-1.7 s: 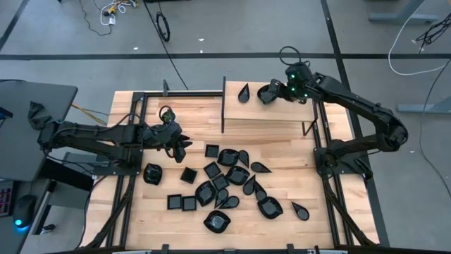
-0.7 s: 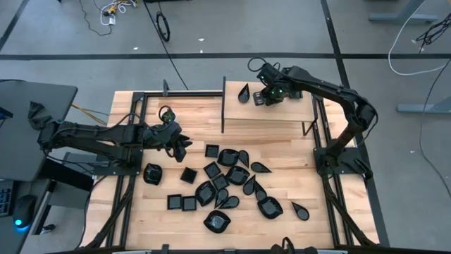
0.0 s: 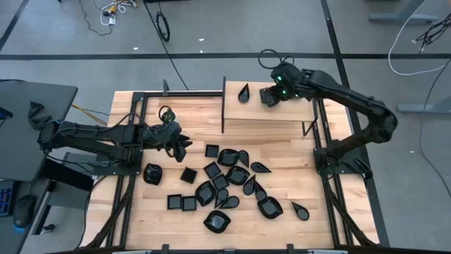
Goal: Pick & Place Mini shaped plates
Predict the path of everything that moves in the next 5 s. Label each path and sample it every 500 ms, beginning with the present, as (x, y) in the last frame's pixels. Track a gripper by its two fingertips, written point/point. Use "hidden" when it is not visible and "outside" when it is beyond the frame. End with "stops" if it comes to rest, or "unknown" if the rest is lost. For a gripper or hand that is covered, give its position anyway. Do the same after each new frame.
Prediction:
black teardrop dish: (260, 168) (260, 168) (260, 168) (260, 168) (260, 168) (261, 169) (264, 170) (274, 171) (277, 170) (274, 171) (269, 173)
robot's left gripper: (190, 139)/(193, 143) (190, 139)/(193, 143) (191, 145)/(193, 150) (191, 148)/(192, 152) (175, 149)/(178, 153) (176, 148)/(180, 151) (179, 145)/(183, 148) stops
robot's right gripper: (271, 94)/(271, 94) (255, 148)/(256, 148) (245, 192)/(245, 185) (234, 170)/(238, 163) (229, 163)/(233, 157) (262, 178)/(268, 174) (266, 180)/(273, 179) (272, 170)/(279, 168) (279, 176)/(286, 176) (278, 171)/(282, 172) (276, 171)/(276, 171)

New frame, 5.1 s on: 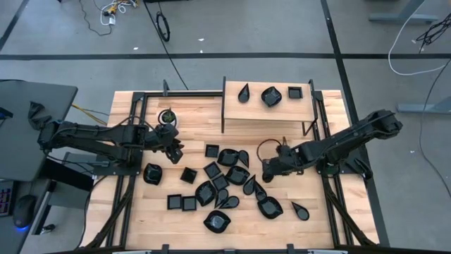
black teardrop dish: (268, 174) (258, 136) (247, 99) (244, 92) stops
robot's right gripper: (272, 172)/(272, 172) (253, 139)/(253, 139) (249, 91)/(249, 91) (249, 89)/(249, 89) (248, 90)/(248, 90) (248, 91)/(249, 91) (246, 90)/(251, 89) (238, 90)/(242, 88) (230, 148)/(233, 145) (240, 171)/(247, 170) (233, 153)/(239, 154)

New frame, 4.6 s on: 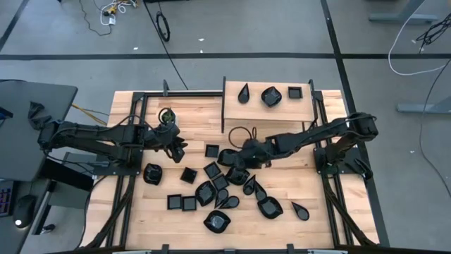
black leaf-shaped dish: (228, 157) (228, 157) (227, 156) (226, 156) (225, 156) (229, 152) (246, 132) (264, 113) (272, 97) stops
robot's left gripper: (185, 141)/(188, 145) (185, 141)/(188, 145) (185, 141)/(188, 145) (185, 142)/(188, 146) (185, 142)/(188, 146) (185, 142)/(188, 146) (185, 142)/(188, 146) (186, 139)/(189, 143) (187, 136)/(190, 140) (185, 131)/(189, 134) (185, 130)/(189, 133)
robot's right gripper: (236, 166)/(243, 167) (232, 153)/(238, 154) (234, 158)/(239, 159) (232, 159)/(237, 159) (232, 158)/(235, 158) (233, 155)/(233, 155) (243, 155)/(243, 155) (273, 105)/(273, 105) (282, 88)/(282, 88) (279, 90)/(279, 90) (277, 91)/(277, 91)

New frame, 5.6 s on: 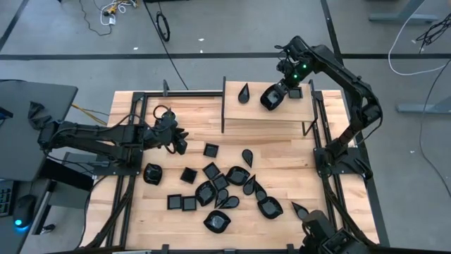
robot's left gripper: (185, 130)/(189, 133) (185, 130)/(189, 133) (186, 133)/(190, 136) (186, 132)/(189, 135) (187, 131)/(191, 135) (189, 134)/(192, 137) (191, 140)/(193, 144) (191, 141)/(193, 145) (192, 138)/(195, 142) stops
robot's right gripper: (279, 92)/(280, 91) (276, 90)/(278, 88) (278, 86)/(278, 86) (276, 86)/(276, 86) (277, 86)/(278, 85) (274, 90)/(275, 90) (271, 89)/(271, 89) (273, 88)/(273, 88) (269, 89)/(271, 88) (269, 92)/(271, 91) (268, 89)/(269, 88)

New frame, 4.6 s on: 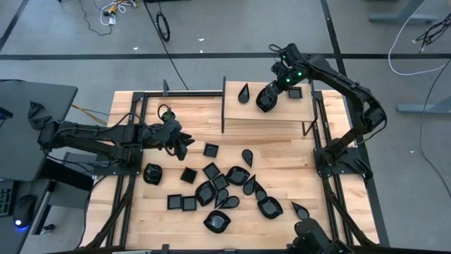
black square dish: (188, 175) (188, 175) (188, 175) (188, 175) (188, 175) (188, 175) (188, 175) (189, 175) (197, 174) (225, 159) (236, 162)
robot's left gripper: (192, 137)/(195, 141) (192, 136)/(195, 140) (192, 136)/(195, 140) (192, 135)/(194, 139) (192, 138)/(195, 141) (191, 169)/(192, 170) (180, 169)/(185, 171) (184, 172)/(186, 173) (192, 171)/(193, 171) (222, 155)/(222, 155) (234, 156)/(234, 156)
robot's right gripper: (269, 92)/(269, 92) (267, 90)/(267, 90) (259, 77)/(259, 77) (250, 129)/(250, 129) (273, 181)/(273, 180) (267, 194)/(268, 189) (261, 183)/(262, 178) (260, 182)/(261, 178) (257, 171)/(258, 167) (254, 158)/(254, 155) (245, 163)/(247, 155)

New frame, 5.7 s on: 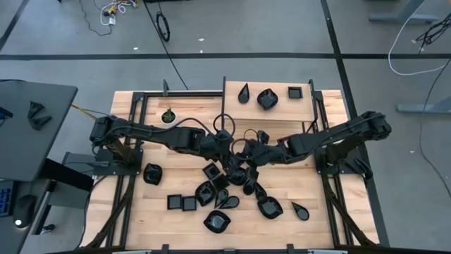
black square dish: (236, 162) (238, 164) (276, 135) (293, 99) (294, 87) (295, 89) (295, 91) (294, 94) stops
robot's left gripper: (234, 156)/(234, 156) (233, 155)/(235, 157) (232, 152)/(236, 156) (234, 149)/(238, 154) (234, 154)/(238, 159) (234, 154)/(238, 158) (232, 153)/(234, 157) (222, 126)/(223, 130) (217, 122)/(216, 126) (219, 114)/(219, 119) (219, 103)/(220, 108)
robot's right gripper: (241, 156)/(241, 155) (249, 161)/(249, 161) (283, 131)/(283, 131) (297, 97)/(297, 97) (299, 85)/(299, 85) (301, 85)/(301, 85) (301, 88)/(301, 88) (300, 92)/(300, 92) (298, 93)/(298, 93) (298, 94)/(300, 94) (289, 95)/(293, 95)

